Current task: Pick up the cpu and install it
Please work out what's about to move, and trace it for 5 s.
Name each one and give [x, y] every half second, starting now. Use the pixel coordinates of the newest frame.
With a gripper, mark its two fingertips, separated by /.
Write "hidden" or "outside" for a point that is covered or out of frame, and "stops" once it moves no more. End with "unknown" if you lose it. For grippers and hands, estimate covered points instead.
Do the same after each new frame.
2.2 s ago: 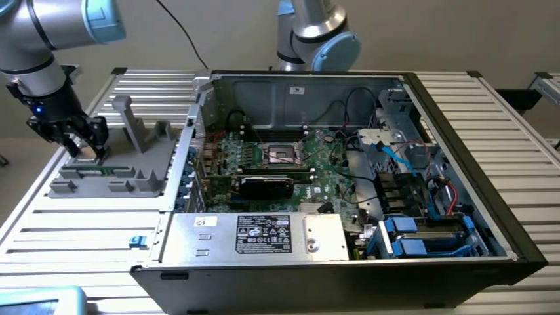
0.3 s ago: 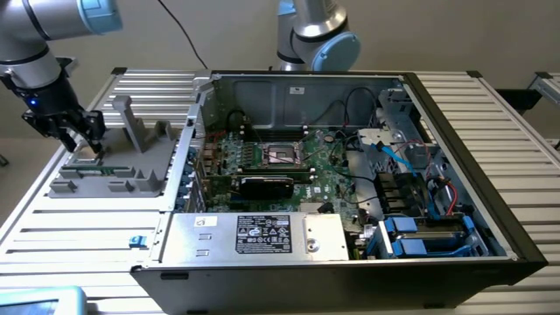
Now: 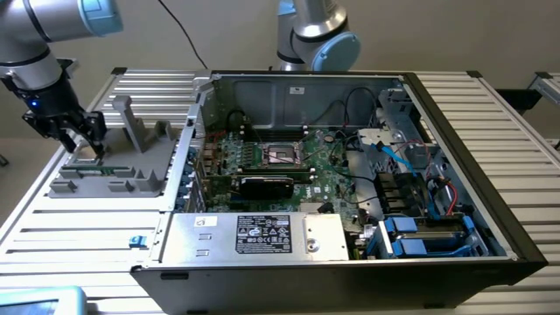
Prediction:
silver CPU chip: [87, 153] [87, 153] [87, 153] [87, 153] [87, 153] [86, 153] [84, 150] [81, 145] [75, 136] [70, 128] [65, 120]
gripper: [98, 151]/[74, 150] [100, 153]/[75, 152] [101, 155]/[76, 153] [101, 155]/[76, 154] [101, 155]/[77, 154] [100, 156]/[79, 155] [98, 153]/[77, 152] [94, 147]/[72, 146] [89, 139]/[67, 138] [84, 131]/[61, 130] [80, 122]/[56, 121]

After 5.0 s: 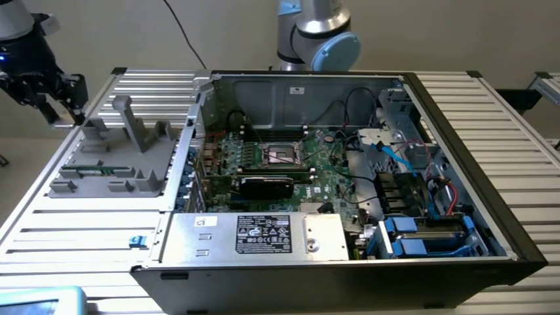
silver CPU chip: [65, 120] [61, 111] [60, 101] [63, 90] [68, 81] [75, 76] [86, 76] [97, 75] [108, 75] [116, 74] [127, 74]
gripper: [80, 122]/[56, 121] [75, 113]/[51, 112] [75, 103]/[50, 102] [80, 93]/[54, 91] [85, 82]/[59, 81] [94, 78]/[67, 77] [105, 78]/[78, 76] [115, 78]/[88, 76] [126, 78]/[99, 77] [136, 78]/[109, 76] [145, 78]/[119, 76]

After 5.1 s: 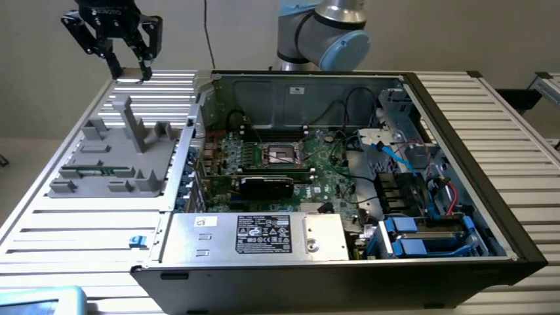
silver CPU chip: [130, 74] [143, 74] [155, 74] [168, 74] [180, 74] [193, 74] [203, 75] [214, 75] [224, 75] [231, 76] [239, 77]
gripper: [148, 78]/[121, 76] [160, 78]/[133, 76] [173, 78]/[147, 76] [186, 78]/[159, 76] [197, 78]/[171, 76] [208, 78]/[182, 76] [219, 78]/[193, 76] [229, 78]/[203, 76] [239, 78]/[213, 76] [247, 79]/[221, 77] [254, 80]/[228, 79]

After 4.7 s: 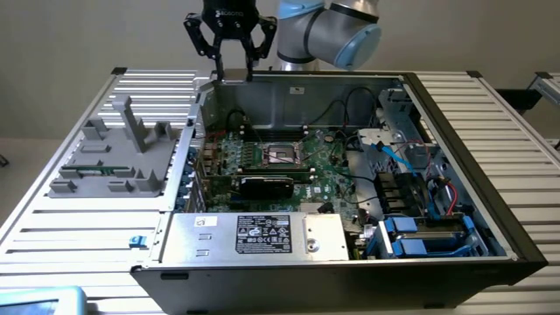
silver CPU chip: [234, 76] [243, 77] [251, 79] [258, 82] [265, 85] [272, 88] [277, 89] [280, 89] stops
gripper: [249, 79]/[223, 77] [257, 80]/[231, 79] [267, 82]/[241, 82] [274, 86]/[249, 85] [282, 90]/[257, 89] [288, 92]/[263, 91] [291, 92]/[267, 91] [292, 91]/[268, 90] stops

